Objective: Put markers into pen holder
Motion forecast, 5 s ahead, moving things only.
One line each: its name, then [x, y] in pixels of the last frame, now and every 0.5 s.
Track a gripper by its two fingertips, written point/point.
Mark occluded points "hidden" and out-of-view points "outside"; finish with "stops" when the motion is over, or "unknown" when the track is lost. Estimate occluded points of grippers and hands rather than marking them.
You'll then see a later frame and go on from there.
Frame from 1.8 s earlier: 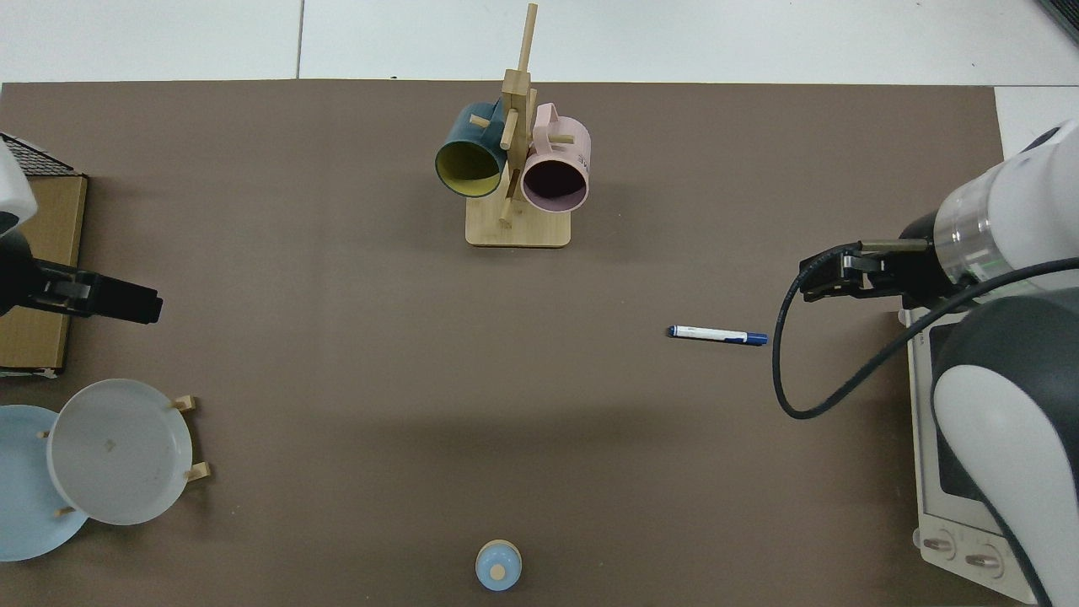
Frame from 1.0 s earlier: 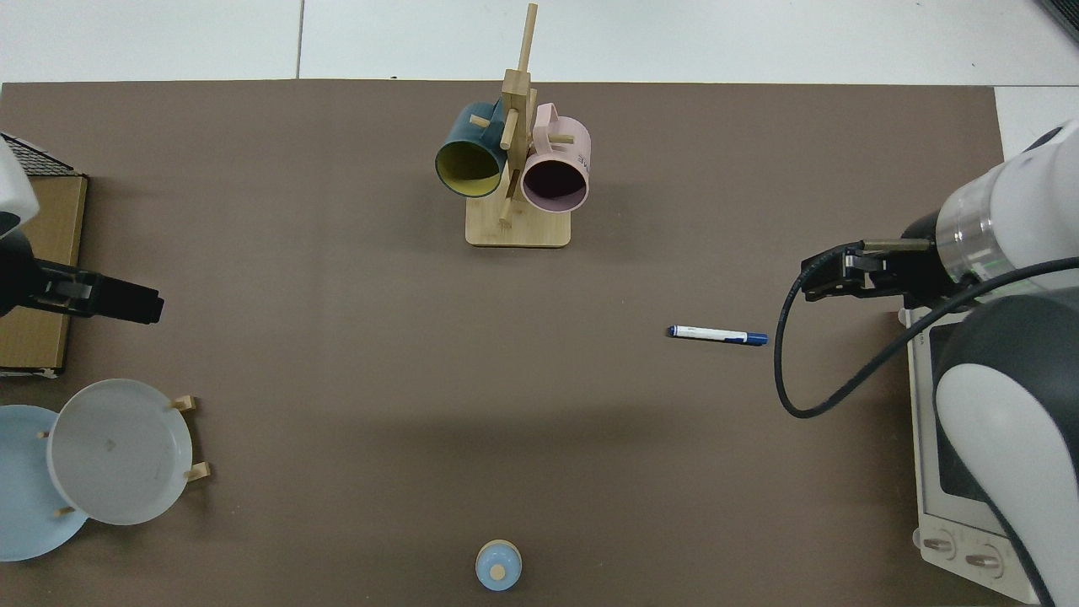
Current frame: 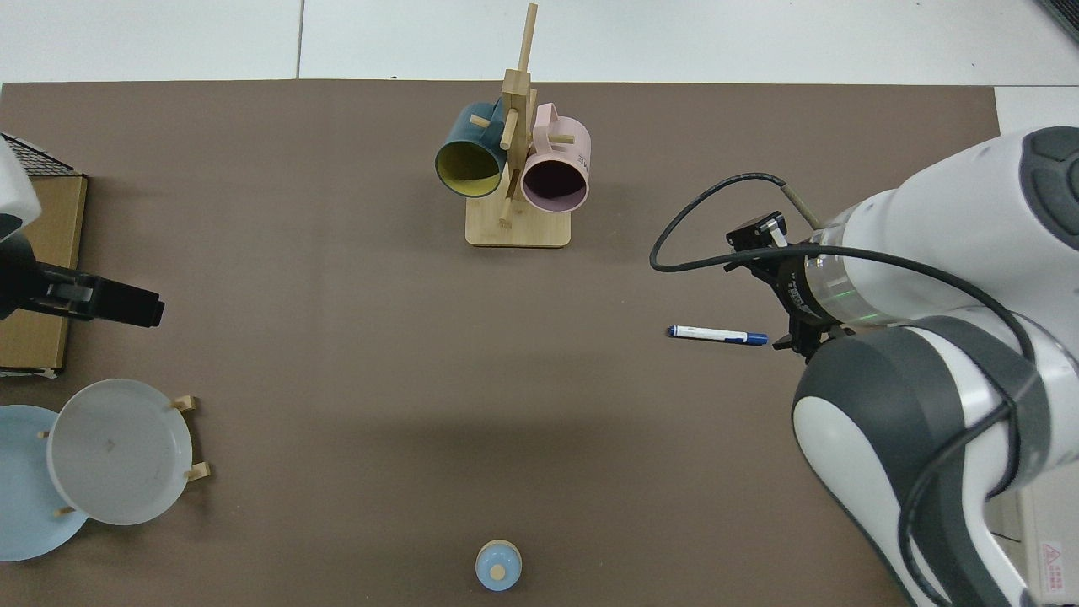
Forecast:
white marker with blue cap: [717, 336] [717, 336] [717, 336] [717, 335] [718, 330] [719, 318] [722, 318] [725, 319] [730, 323] [647, 365] [565, 405]
left gripper: [162, 303]/[159, 320] [164, 310]/[160, 327] [167, 316]/[164, 333] [178, 319]/[174, 336] [181, 320]/[178, 337] [186, 321]/[183, 338] [192, 323]/[188, 339] [194, 324]/[189, 341] [197, 325]/[192, 342] [196, 316]/[188, 336] [230, 322]/[215, 349]
right gripper: [762, 290]/[779, 344] [743, 301]/[753, 346] [730, 312]/[733, 347] [740, 323]/[740, 345] [742, 325]/[742, 338] [745, 314]/[745, 328] [748, 310]/[749, 324] [750, 307]/[754, 320] [757, 310]/[760, 325] [678, 353]/[680, 368] [598, 395]/[600, 410]

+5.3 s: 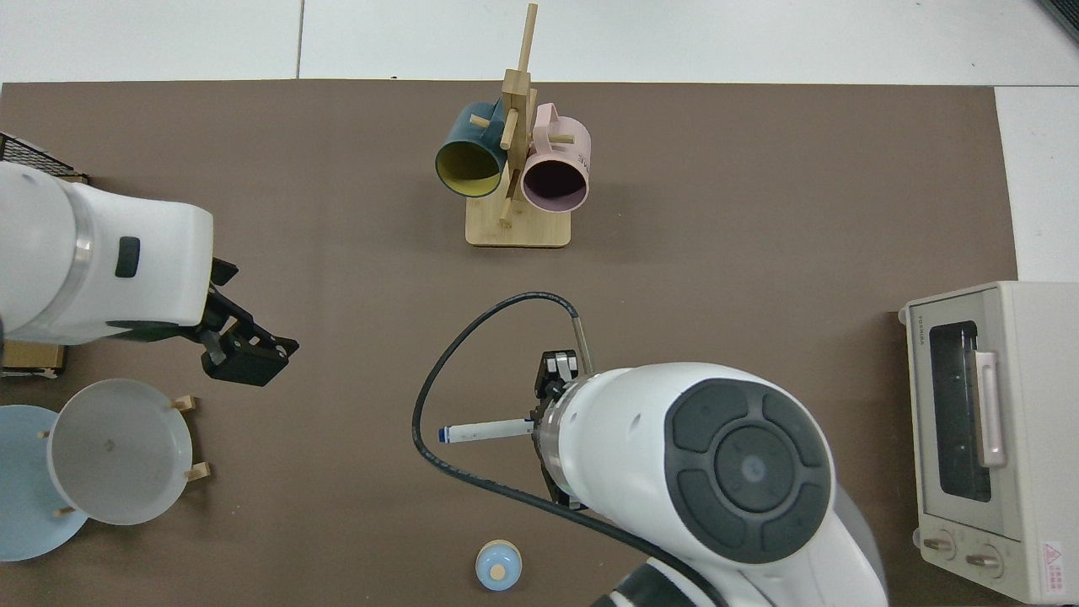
white marker with blue cap: [518, 428] [509, 433] [507, 433] hidden [482, 423] [468, 403] [419, 358] [343, 323] [299, 315] [251, 305] [181, 295]
left gripper: [295, 346]/[270, 379] [438, 391]/[427, 441] [500, 421]/[489, 456] [513, 425]/[506, 444] [510, 418]/[507, 431] [480, 400]/[480, 413] [397, 360]/[403, 373] [312, 331]/[318, 343] [267, 323]/[274, 335] [220, 310]/[226, 322] [151, 300]/[156, 312]
right gripper: [550, 418]/[551, 433] [541, 423]/[543, 438] [539, 423]/[541, 438] [539, 419]/[541, 438] [539, 411]/[541, 439] [573, 386]/[580, 423] [666, 343]/[680, 383] [751, 329]/[754, 358] [790, 288]/[793, 318] [823, 256]/[826, 287] [824, 248]/[828, 278]

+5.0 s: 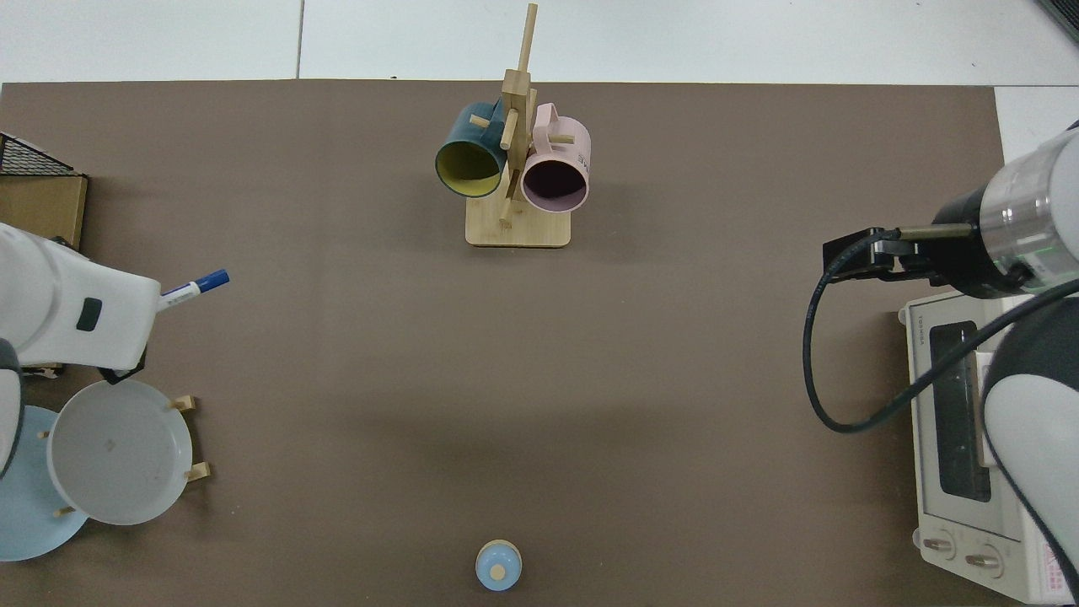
right gripper: [824, 248]/[828, 278] [814, 279]/[818, 309] stops

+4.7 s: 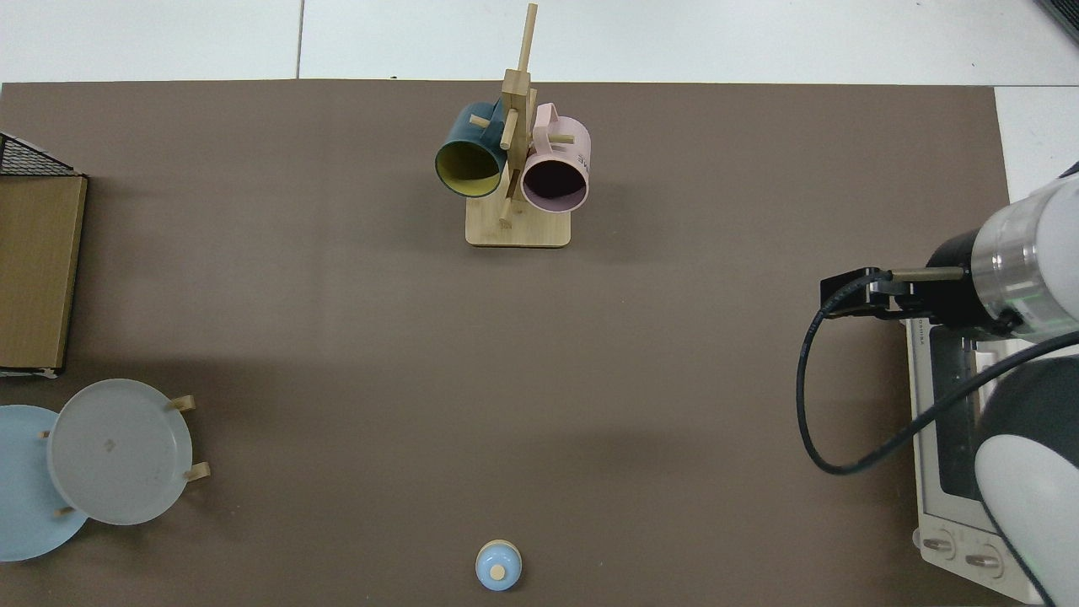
left gripper: outside outside outside outside outside outside outside [98, 332]/[84, 356] [121, 320]/[113, 340] [119, 309]/[112, 328] [109, 302]/[102, 320]

